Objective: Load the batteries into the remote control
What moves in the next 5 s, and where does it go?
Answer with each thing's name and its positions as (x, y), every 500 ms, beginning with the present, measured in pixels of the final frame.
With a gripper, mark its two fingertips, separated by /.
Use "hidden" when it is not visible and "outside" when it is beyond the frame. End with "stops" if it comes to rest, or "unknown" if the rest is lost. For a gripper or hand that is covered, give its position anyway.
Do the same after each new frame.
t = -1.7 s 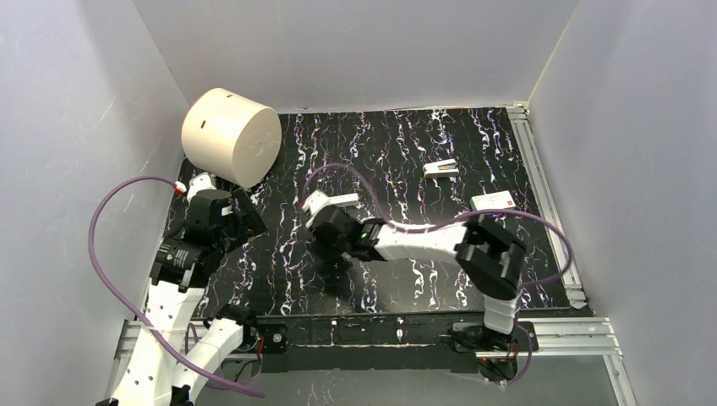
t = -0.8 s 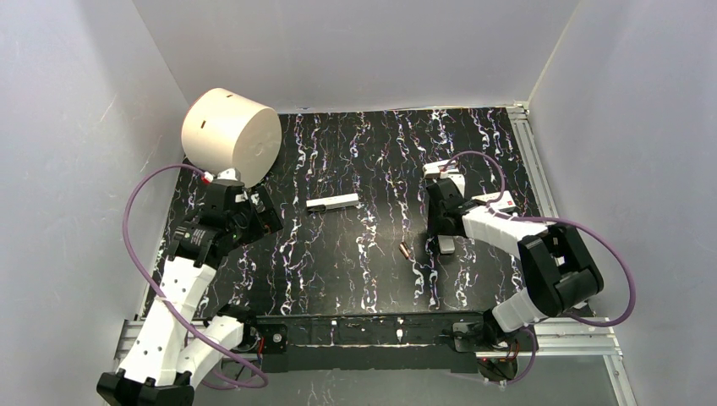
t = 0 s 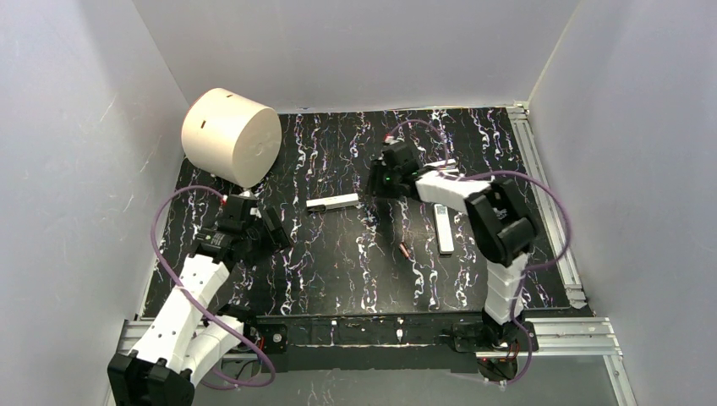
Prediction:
long white remote control: (333, 203) (324, 204) (318, 217) (309, 228) hidden hidden hidden (318, 209) (320, 214) stops
white battery cover: (333, 201) (324, 202) (318, 215) (309, 227) hidden hidden hidden (318, 207) (320, 212) stops
left gripper: (290, 244)/(272, 211) (296, 244)/(276, 212) (301, 241)/(281, 207) (294, 240)/(276, 210) (277, 236)/(260, 208) (277, 232)/(259, 200) (286, 228)/(269, 194) (317, 222)/(306, 205) (327, 225)/(316, 211) stops
right gripper: (369, 194)/(379, 197) (347, 187)/(359, 196) (339, 215)/(351, 223) (332, 241)/(345, 246) (311, 252)/(326, 255) (317, 255)/(330, 258) (329, 254)/(339, 256) (328, 235)/(336, 228) (334, 236)/(340, 226) stops

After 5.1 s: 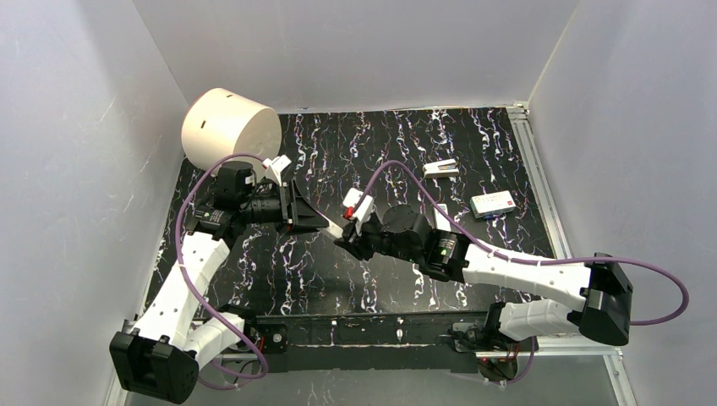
long white remote control: (320, 218) (325, 216) (331, 192) (329, 185) (326, 187) (333, 194) (337, 197) (334, 191) (327, 184) (326, 193) (323, 197)
white battery cover: (320, 216) (325, 215) (332, 191) (331, 184) (327, 185) (334, 192) (338, 195) (335, 189) (327, 182) (326, 190) (328, 190)
left gripper: (327, 227)/(318, 215) (327, 221)/(319, 212) (329, 199)/(318, 187) (327, 195)/(313, 177) (325, 198)/(311, 179) (331, 205)/(317, 184) (333, 208)/(320, 185) (328, 202)/(314, 181) (321, 194)/(306, 176) (320, 202)/(305, 185) (319, 206)/(305, 189)
right gripper: (335, 241)/(344, 230) (330, 253)/(352, 228) (351, 212)/(360, 203) (350, 190)/(354, 185) (354, 194)/(358, 188) (359, 201)/(364, 195) (365, 203)/(369, 197) (371, 203)/(376, 196) (374, 195)/(378, 186) (366, 190)/(367, 184) (360, 198)/(364, 193)

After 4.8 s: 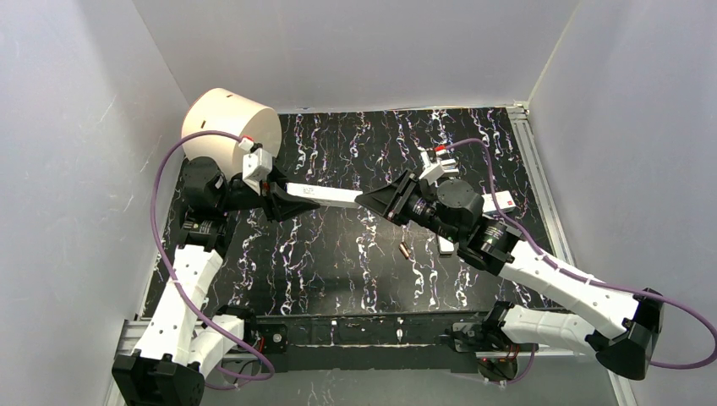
long white remote control: (325, 196) (321, 197) (311, 205) (301, 212) (301, 216) (311, 220) (315, 235) (315, 239) (314, 233) (312, 205) (309, 191)
white battery cover: (325, 193) (333, 185) (354, 180) (357, 209) (348, 236) stops
left gripper: (319, 205)/(305, 188) (318, 206)/(305, 190) (310, 213)/(299, 201) (303, 222)/(291, 211) (303, 226)/(292, 216) (311, 230)/(298, 218) (315, 245)/(302, 227) (315, 249)/(303, 230) (316, 246)/(310, 222) (309, 215)/(304, 202) (305, 193)/(300, 187)
right gripper: (356, 201)/(360, 196) (367, 192)/(371, 187) (383, 188)/(387, 182) (376, 214)/(381, 208) (365, 236)/(374, 216) (351, 250)/(364, 223) (344, 262)/(350, 230) (342, 264)/(347, 232) (338, 257)/(346, 232) (328, 235)/(339, 218) (320, 224)/(334, 211)

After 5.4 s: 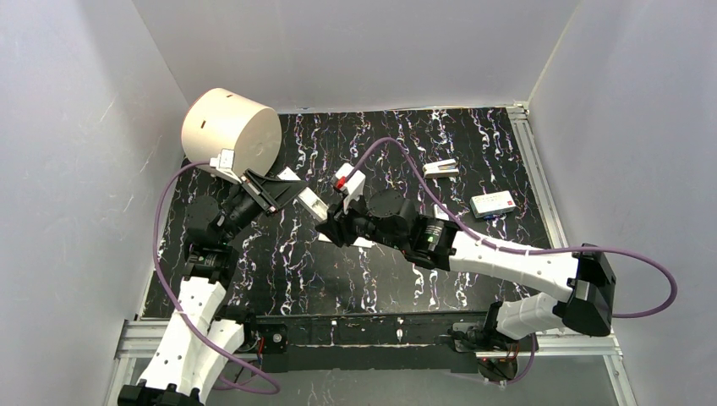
long white remote control: (307, 196) (307, 203) (306, 210) (304, 215) (301, 218) (297, 220) (297, 222) (300, 223) (312, 225) (335, 228) (346, 227)
left gripper: (306, 186)/(298, 183) (307, 192)/(299, 191) (308, 198)/(301, 200) (308, 203)/(300, 206) (303, 205)/(295, 208) (299, 207)/(291, 209) (299, 209)/(291, 211) (302, 210)/(294, 212) (313, 210)/(306, 212) (336, 213)/(328, 214) (347, 212)/(339, 213)
right gripper: (317, 228)/(330, 214) (345, 237)/(357, 229) (374, 246)/(383, 243) (393, 252)/(401, 252) (397, 253)/(407, 253) (401, 254)/(412, 253) (402, 255)/(412, 254) (401, 253)/(410, 253) (396, 242)/(402, 241) (375, 235)/(380, 230) (372, 238)/(376, 233)

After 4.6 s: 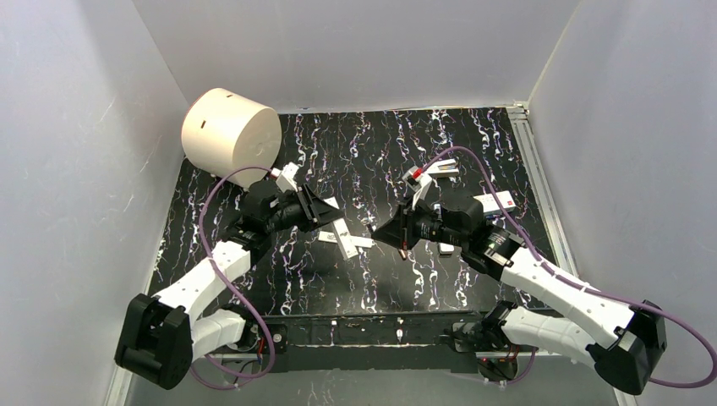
right gripper: (371, 237)/(375, 231) (372, 239)/(376, 233) (367, 246)/(371, 241) (363, 251)/(366, 244) (358, 252)/(361, 244) (356, 252)/(359, 244) stops

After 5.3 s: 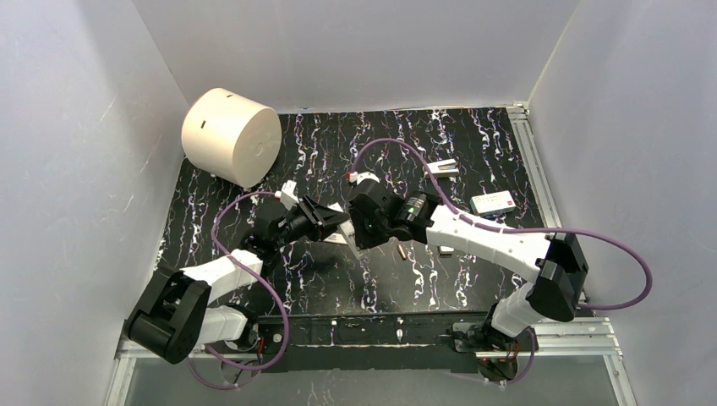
long white remote control: (348, 231) (352, 227) (355, 220) (353, 212) (352, 208) (350, 207) (350, 207) (350, 208) (350, 209) (347, 214) (343, 221)
black battery: hidden hidden (363, 232) (362, 222) (360, 216) (359, 215) (358, 216) (358, 217) (358, 219) (355, 227) (351, 235)
left gripper: (350, 216)/(338, 223) (353, 213)/(342, 220) (356, 207)/(345, 215) (351, 199)/(341, 210) (348, 196)/(341, 208) (348, 194)/(339, 207) (347, 193)/(338, 206) (347, 193)/(338, 207) (347, 194)/(338, 207) (346, 200)/(337, 208) (345, 207)/(335, 210)
right gripper: (356, 246)/(358, 238) (354, 236)/(361, 237) (356, 225)/(367, 231) (370, 219)/(374, 212) (372, 219)/(373, 206) (371, 224)/(370, 211) (369, 227)/(366, 214) (368, 228)/(364, 215) (368, 231)/(362, 218) (372, 228)/(368, 218) (377, 224)/(375, 218)

